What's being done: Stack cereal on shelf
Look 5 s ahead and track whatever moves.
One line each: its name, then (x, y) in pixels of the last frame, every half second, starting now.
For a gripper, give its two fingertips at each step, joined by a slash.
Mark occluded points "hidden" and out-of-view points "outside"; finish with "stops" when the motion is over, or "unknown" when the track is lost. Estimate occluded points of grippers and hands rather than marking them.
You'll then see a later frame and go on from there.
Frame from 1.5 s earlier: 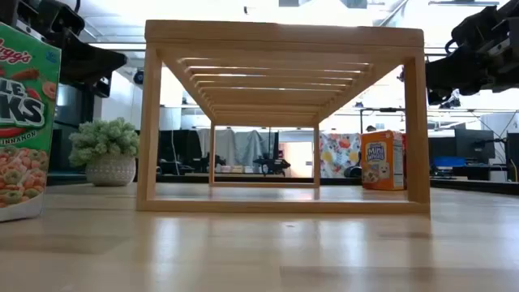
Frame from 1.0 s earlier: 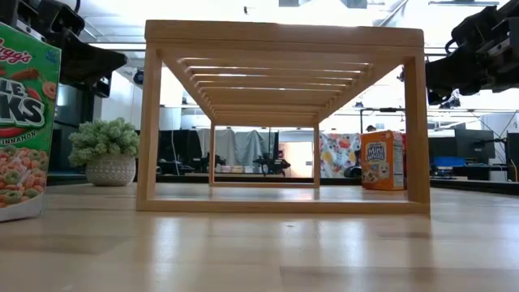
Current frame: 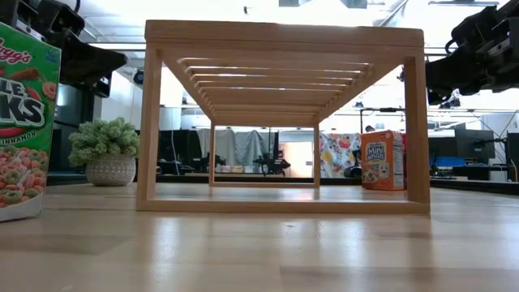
robot's right gripper: (405, 87)/(405, 87) (405, 87)/(405, 87) (405, 87)/(405, 87) (405, 87)/(405, 87) (405, 87)/(405, 87) (405, 87)/(405, 87) (405, 87)/(405, 87) (405, 87)/(405, 87) (422, 5)/(422, 5) (383, 19)/(386, 28) (372, 114)/(397, 118)

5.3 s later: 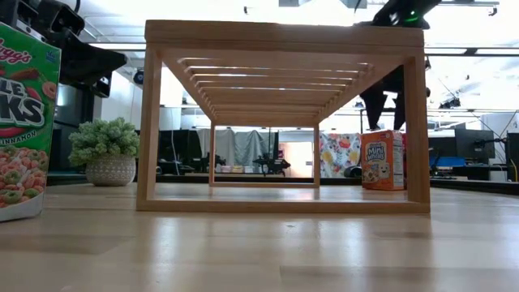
orange Mini-Wheats cereal box: (383, 161) (383, 161) (388, 143) (352, 83) (331, 47) hidden hidden hidden hidden hidden hidden
robot's right gripper: (372, 138)/(396, 139) (373, 154)/(391, 152) (388, 133)/(396, 134) (356, 23)/(363, 30) (318, 62)/(326, 64) (311, 70)/(320, 72) (304, 67)/(320, 71) (298, 64)/(320, 71) (300, 54)/(322, 64) (310, 28)/(328, 44) outside

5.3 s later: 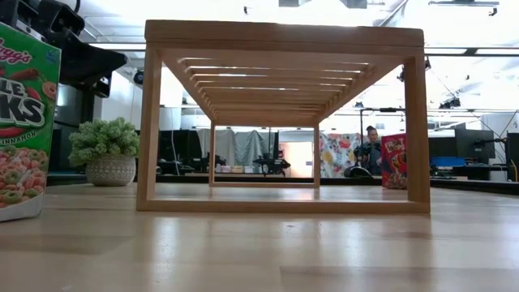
orange Mini-Wheats cereal box: hidden hidden hidden hidden hidden hidden (285, 2) (297, 28) hidden hidden hidden
robot's right gripper: outside outside outside outside outside outside outside (291, 35)/(297, 40) (290, 48)/(298, 52) (285, 57)/(294, 60) (287, 58)/(295, 61)

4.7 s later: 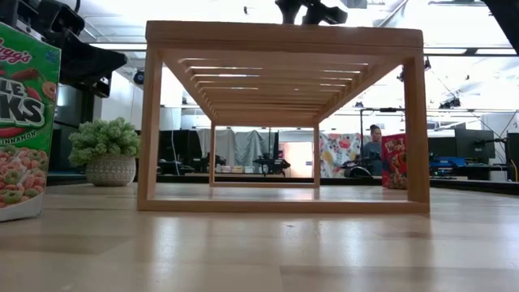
robot's left gripper: (125, 60)/(125, 60) (125, 60)/(125, 60) (125, 60)/(125, 60) (125, 60)/(125, 60) (125, 60)/(125, 60) (128, 30)/(128, 30) (193, 25)/(193, 25) (260, 75)/(260, 75) (268, 79)/(268, 79) (264, 77)/(264, 77) (262, 85)/(262, 85)
robot's right gripper: (286, 57)/(295, 61) (287, 59)/(295, 62) (276, 55)/(295, 62) (274, 42)/(292, 49) (307, 34)/(315, 38) (360, 61)/(361, 62) (346, 53)/(346, 53) (335, 78)/(335, 78) (323, 88)/(323, 88) (309, 88)/(309, 88) (308, 88)/(308, 88)

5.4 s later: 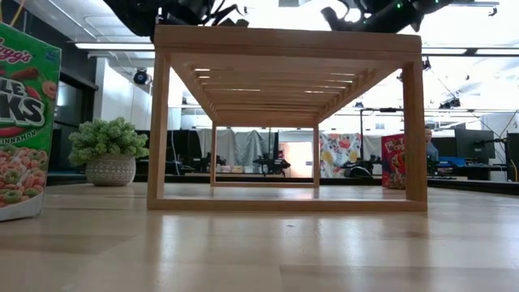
red Froot Loops cereal box: (401, 161) (401, 161) (401, 161) (401, 161) (401, 161) (401, 161) (401, 161) (418, 140) (392, 16) (327, 12) (313, 24)
robot's left gripper: (262, 77)/(262, 77) (260, 77)/(260, 77) (259, 75)/(259, 75) (254, 72)/(254, 72) (207, 20)/(207, 20) (203, 11)/(203, 11) stops
robot's right gripper: (311, 82)/(311, 82) (307, 85)/(307, 85) (300, 82)/(300, 82) (315, 87)/(315, 87) (374, 98)/(380, 100) (383, 133)/(407, 134) (391, 158)/(410, 156) (414, 147)/(422, 146) outside/(408, 0) outside/(336, 8) (313, 37)/(324, 43)

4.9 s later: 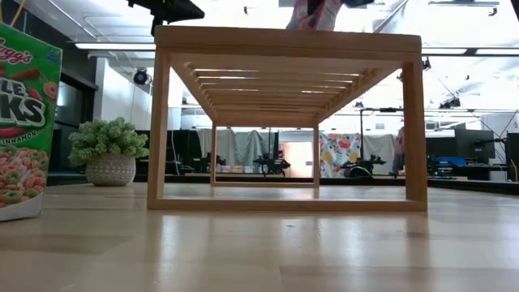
red Froot Loops cereal box: (313, 22) (314, 31) (316, 40) (317, 49) (317, 49) (317, 49) (316, 48) (314, 47) stops
robot's right gripper: (311, 29)/(321, 36) (316, 46)/(327, 51) (314, 50)/(327, 55) (303, 42)/(325, 53) (305, 22)/(321, 31) (363, 56)/(364, 56) (334, 79)/(334, 79) (332, 81)/(332, 81) (332, 82)/(332, 82) (332, 93)/(332, 93) (323, 96)/(323, 96)

